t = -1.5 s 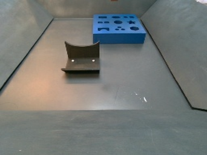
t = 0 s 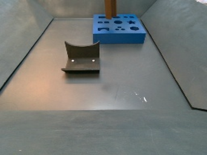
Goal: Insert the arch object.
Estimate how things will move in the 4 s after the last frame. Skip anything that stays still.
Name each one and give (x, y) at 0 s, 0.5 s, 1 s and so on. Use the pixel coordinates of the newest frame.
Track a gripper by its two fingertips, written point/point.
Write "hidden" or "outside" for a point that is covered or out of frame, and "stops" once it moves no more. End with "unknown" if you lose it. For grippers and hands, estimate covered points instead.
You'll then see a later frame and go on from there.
brown arch peg: (111, 7) (106, 9) (106, 11) (103, 13) (102, 13) (103, 14) (104, 14) (106, 15) (104, 19)
robot gripper: outside outside outside (107, 0)/(104, 0) (106, 1)/(103, 0) (108, 2)/(105, 0) (109, 2)/(106, 0) (111, 4)/(108, 2) (108, 11)/(105, 8)

